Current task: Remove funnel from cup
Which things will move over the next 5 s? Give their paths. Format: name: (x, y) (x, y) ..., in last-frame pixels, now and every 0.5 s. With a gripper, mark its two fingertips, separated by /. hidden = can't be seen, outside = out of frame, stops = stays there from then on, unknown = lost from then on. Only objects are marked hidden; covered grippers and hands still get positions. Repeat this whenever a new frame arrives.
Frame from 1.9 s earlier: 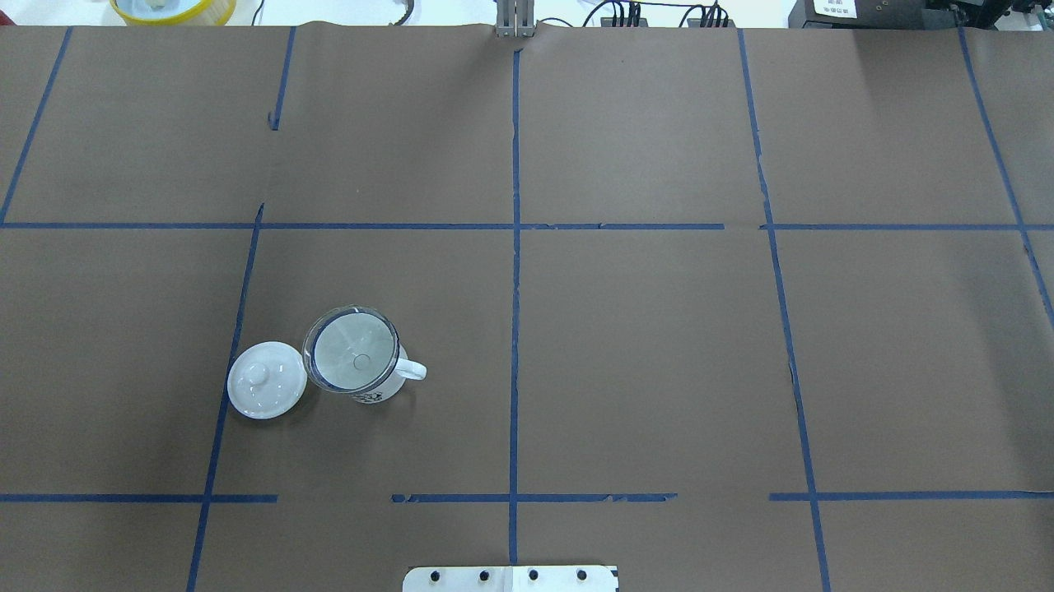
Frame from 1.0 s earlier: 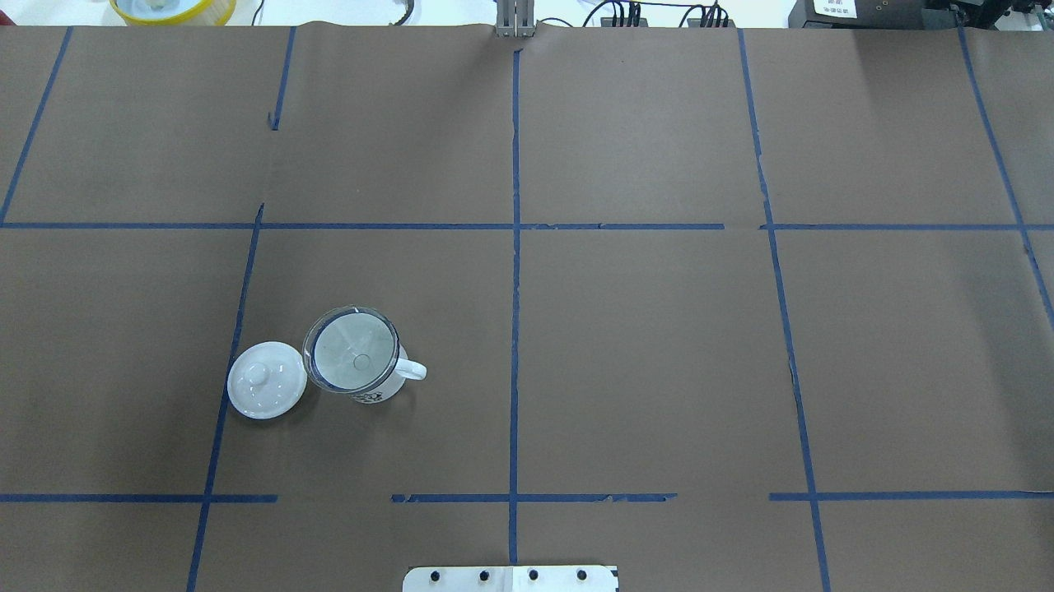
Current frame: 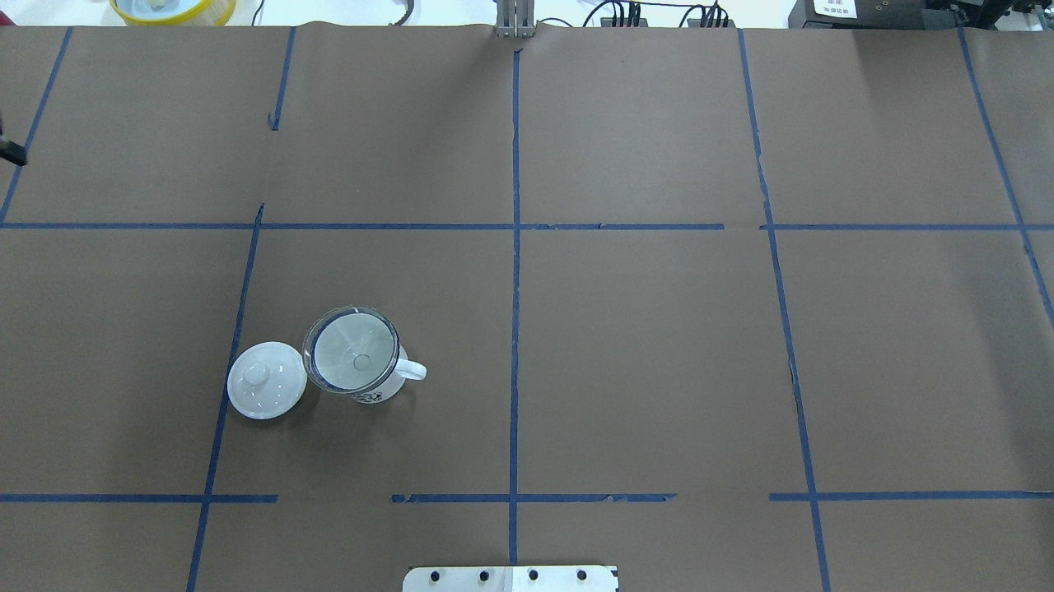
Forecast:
clear funnel: (352, 350) (352, 350) (352, 350) (352, 350) (352, 350) (352, 350) (352, 350) (349, 349) (344, 324) (316, 226) (336, 153)
robot's left gripper: outside/(11, 162) (160, 252)/(230, 215) (275, 303)/(343, 268) (328, 331)/(391, 301) (352, 337)/(405, 312) (366, 336)/(398, 321) (371, 335)/(395, 324) (387, 329)/(389, 328) (388, 297)/(390, 296) (355, 196)/(357, 194) (364, 118)/(365, 116)

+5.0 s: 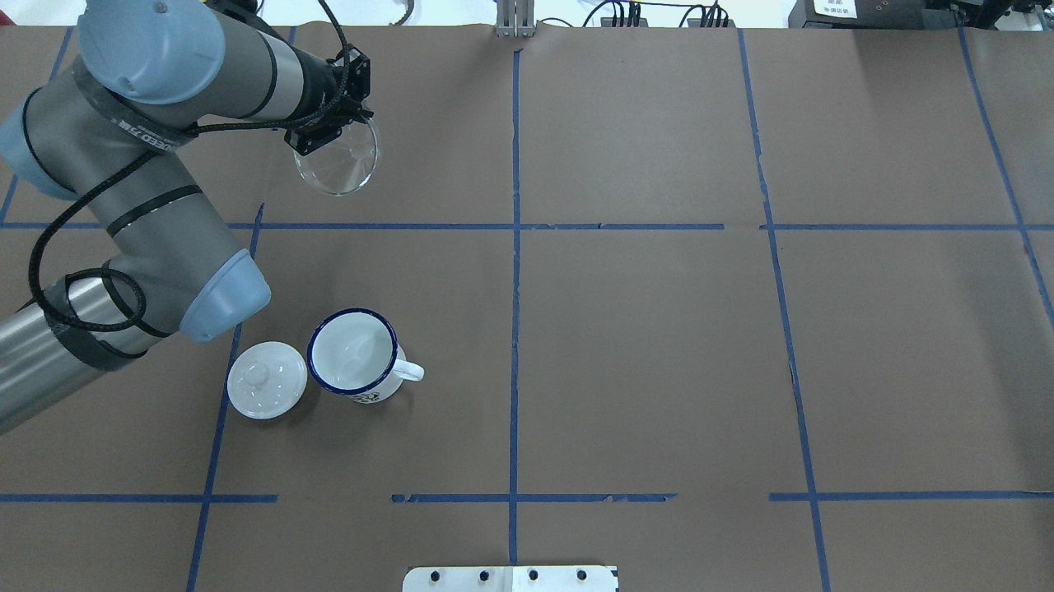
clear funnel: (336, 153) (345, 137) (349, 148) (352, 164) (354, 172) stops
robot's left gripper: (364, 118)/(365, 116) (359, 98)/(360, 96) (352, 108)/(352, 106) (357, 128)/(357, 126) (361, 143)/(362, 140) (352, 160)/(367, 120) (339, 170)/(363, 118) (282, 202)/(329, 157) (185, 275)/(245, 237) (191, 345)/(255, 313) (217, 380)/(276, 354)

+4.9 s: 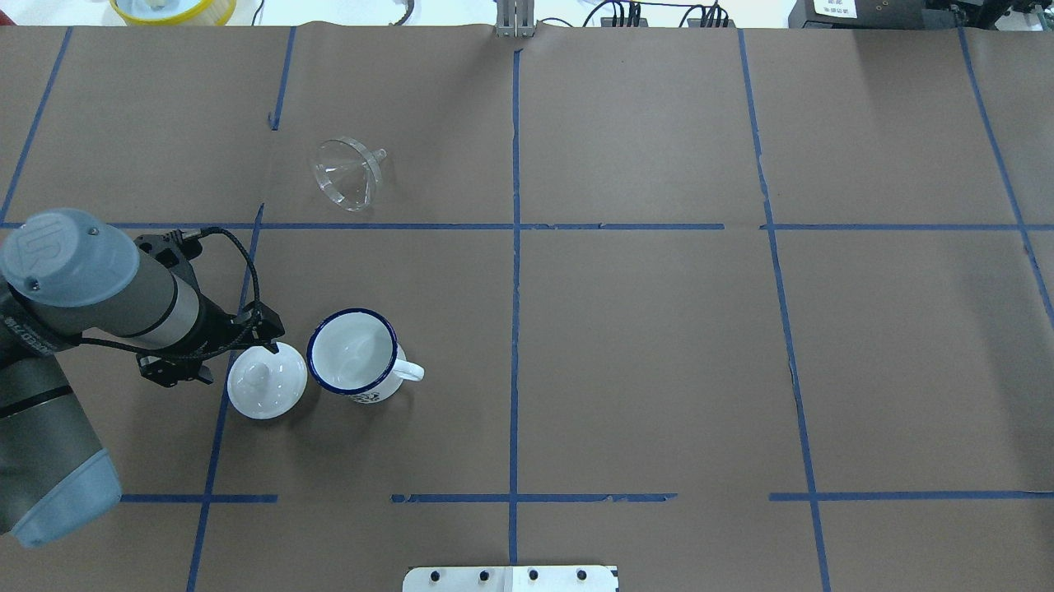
white round lid: (267, 380) (267, 380) (267, 380) (267, 380) (267, 380) (259, 362) (263, 330) (303, 325) (348, 342) stops
robot's left gripper: (209, 374)/(271, 346) (231, 388)/(282, 365) (239, 386)/(283, 368) (242, 385)/(279, 369) (246, 382)/(275, 369) (246, 372)/(270, 361) (217, 328)/(243, 315) (290, 329)/(316, 314) (332, 342)/(357, 328) stops

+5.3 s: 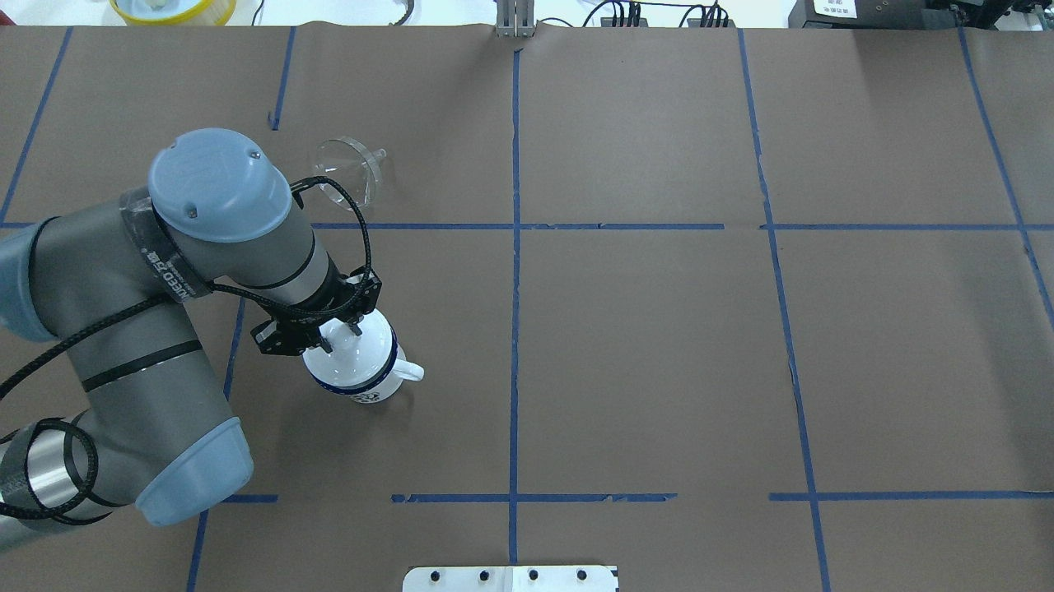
robot's left gripper: (329, 345)/(354, 331) (328, 347)/(352, 332) (327, 347)/(351, 333) (329, 349)/(354, 335) (329, 350)/(354, 336) (328, 350)/(355, 335) (303, 351)/(367, 316) (183, 241)/(260, 217) outside outside outside

